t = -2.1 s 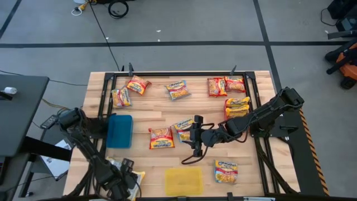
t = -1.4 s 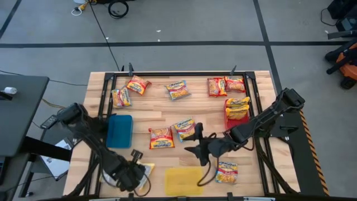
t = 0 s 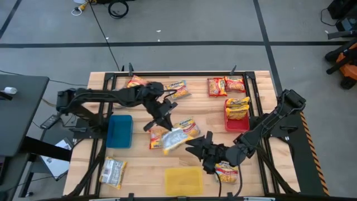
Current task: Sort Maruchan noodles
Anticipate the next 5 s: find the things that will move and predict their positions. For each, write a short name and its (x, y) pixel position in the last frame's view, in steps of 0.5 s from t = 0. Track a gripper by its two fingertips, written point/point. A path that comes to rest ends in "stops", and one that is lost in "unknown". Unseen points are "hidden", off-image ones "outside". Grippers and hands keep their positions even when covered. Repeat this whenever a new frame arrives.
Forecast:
yellow Maruchan noodle packet: (177, 138) (181, 137) (180, 135) (179, 133) (206, 125) (233, 116) (230, 121) (228, 126) (227, 122) (231, 125) (235, 126)
red plastic container: (237, 116) (237, 116) (237, 116) (237, 116) (237, 117) (237, 118) (233, 119) (230, 121) (229, 121) (232, 121) (236, 122)
robot's left gripper: (174, 131)/(174, 131) (179, 128)/(179, 128) (178, 127)/(178, 127) (181, 125)/(180, 126) (163, 123)/(159, 128) (154, 142)/(150, 148) (155, 140)/(152, 146) (157, 140)/(154, 146) (169, 144)/(166, 150) (164, 143)/(161, 149) (157, 147)/(155, 152)
robot's right gripper: (185, 148)/(185, 142) (186, 145)/(184, 139) (184, 138)/(183, 132) (181, 136)/(180, 131) (199, 134)/(200, 128) (234, 120)/(236, 115) (236, 123)/(237, 118) (225, 129)/(227, 124) (225, 123)/(228, 119) (233, 130)/(235, 125) (233, 127)/(236, 121)

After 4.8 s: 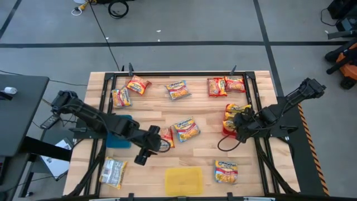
yellow Maruchan noodle packet: (113, 173) (113, 173) (113, 173) (113, 173) (113, 173) (113, 172) (121, 168) (139, 160) (158, 151) (178, 140) (181, 141)
robot's left gripper: (160, 148)/(158, 154) (144, 150)/(143, 156) (128, 171)/(130, 176) (115, 189)/(118, 192) (113, 176)/(120, 183) (112, 173)/(118, 179) (115, 174)/(116, 174) (134, 168)/(134, 168) (160, 144)/(160, 144) (177, 139)/(177, 139) (181, 140)/(181, 140)
robot's right gripper: (234, 128)/(236, 123) (234, 127)/(237, 121) (228, 106)/(231, 99) (217, 102)/(220, 94) (216, 106)/(218, 99) (216, 106)/(218, 98) (214, 110)/(216, 102) (199, 143)/(197, 135) (185, 154)/(182, 144) (185, 147)/(180, 137) (183, 146)/(180, 138)

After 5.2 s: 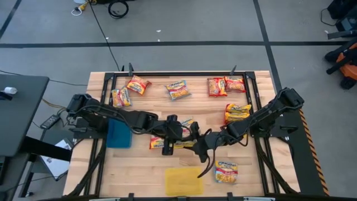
yellow Maruchan noodle packet: (182, 141) (203, 129) (224, 118) (237, 110) (236, 110) (235, 110) (232, 112) (232, 113) (232, 114) stops
yellow Maruchan noodle packet: (237, 117) (237, 118) (237, 118) (237, 118) (237, 119) (236, 119) (235, 119) (235, 117) (235, 115) (236, 113) (237, 110)
robot's left gripper: (182, 140)/(182, 140) (167, 131)/(167, 139) (158, 134)/(158, 142) (156, 135)/(157, 143) (156, 135)/(156, 142) (156, 135)/(156, 143) (154, 138)/(155, 146) (154, 138)/(155, 146) (154, 138)/(155, 146) (154, 139)/(154, 147) (153, 141)/(153, 149)
robot's right gripper: (182, 145)/(181, 139) (207, 129)/(207, 128) (231, 110)/(231, 110) (237, 115)/(237, 115) (237, 103)/(237, 103) (234, 114)/(234, 114) (231, 111)/(231, 111) (228, 117)/(228, 116) (229, 118)/(230, 117) (228, 115)/(229, 115) (231, 121)/(231, 121)

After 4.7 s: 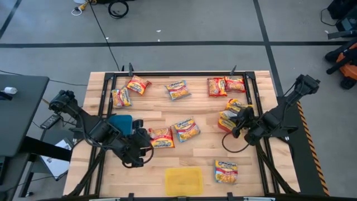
yellow Maruchan noodle packet: (229, 126) (232, 124) (235, 122) (237, 125) (237, 137) (238, 138) (239, 132) stops
yellow Maruchan noodle packet: (232, 116) (235, 115) (238, 114) (240, 118) (241, 131) (240, 132) (239, 124) stops
yellow Maruchan noodle packet: (240, 106) (241, 103) (243, 100) (244, 103) (245, 119) (242, 120) (236, 109) stops
yellow Maruchan noodle packet: (236, 112) (238, 109) (241, 106) (242, 109) (243, 125) (240, 126) (235, 116) (235, 116) (237, 117) stops
red plastic container: (234, 118) (236, 117) (239, 115) (240, 117) (239, 128) (238, 129) (237, 122) stops
robot's right gripper: (229, 118)/(229, 118) (236, 119)/(236, 119) (237, 115)/(238, 115) (236, 123)/(237, 122) (244, 145)/(245, 143) (238, 126)/(239, 124) (237, 117)/(239, 115) (233, 117)/(236, 113) (226, 116)/(228, 111) (226, 116)/(228, 110) (228, 113)/(229, 113)

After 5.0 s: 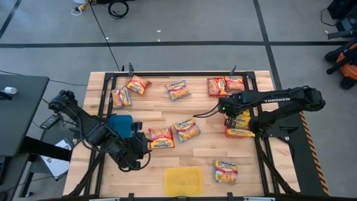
yellow Maruchan noodle packet: (241, 133) (240, 132) (238, 130) (238, 130) (238, 129) (238, 126) (238, 125) (244, 132) stops
yellow Maruchan noodle packet: (239, 124) (240, 124) (239, 122) (239, 122) (239, 121) (239, 118) (239, 117) (242, 124) stops
yellow Maruchan noodle packet: (238, 110) (239, 111) (239, 108) (239, 108) (239, 106) (240, 103) (241, 102) (239, 111) stops
yellow Maruchan noodle packet: (238, 118) (240, 117) (239, 116) (239, 116) (239, 113) (239, 111) (240, 109) (240, 118) stops
red plastic container: (237, 123) (238, 123) (236, 121) (236, 121) (236, 119) (237, 116) (238, 115) (239, 123) stops
red Maruchan noodle packet: (217, 87) (217, 87) (217, 87) (217, 87) (217, 87) (217, 87) (217, 87) (217, 87) (217, 87) (217, 87) (209, 97)
robot's left gripper: (153, 142)/(152, 150) (153, 142)/(152, 150) (153, 142)/(152, 150) (152, 143)/(152, 151) (150, 146)/(150, 154) (150, 146)/(150, 154) (149, 148)/(149, 156) (149, 147)/(149, 155) (153, 144)/(153, 152) (155, 153)/(153, 161) (151, 148)/(149, 156)
robot's right gripper: (228, 113)/(229, 113) (233, 112)/(233, 112) (232, 111)/(232, 110) (227, 129)/(227, 124) (234, 132)/(235, 127) (236, 123)/(237, 119) (235, 131)/(236, 127) (241, 144)/(242, 140) (217, 119)/(218, 115) (211, 92)/(214, 89) (206, 99)/(209, 97)

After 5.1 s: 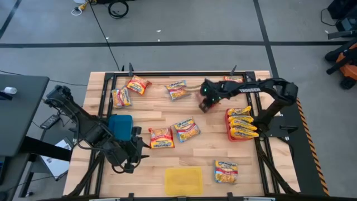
red Maruchan noodle packet: (208, 99) (203, 107) (202, 110) (198, 112) (190, 112) (190, 116) (191, 119) (188, 121) (189, 123) (188, 132) (185, 151)
robot's left gripper: (151, 148)/(150, 156) (151, 149)/(149, 157) (154, 152)/(152, 160) (159, 144)/(159, 152) (165, 117)/(168, 127) (179, 116)/(180, 127) (181, 112)/(183, 123) (185, 120)/(184, 131) (186, 121)/(186, 125) (186, 126)/(186, 131) (187, 137)/(185, 143)
robot's right gripper: (205, 104)/(207, 102) (206, 101)/(211, 96) (203, 107)/(206, 103) (200, 107)/(200, 107) (191, 106)/(191, 105) (188, 115)/(188, 115) (189, 122)/(189, 121) (187, 120)/(187, 120) (187, 123)/(187, 120) (194, 135)/(194, 126) (194, 141)/(192, 129)

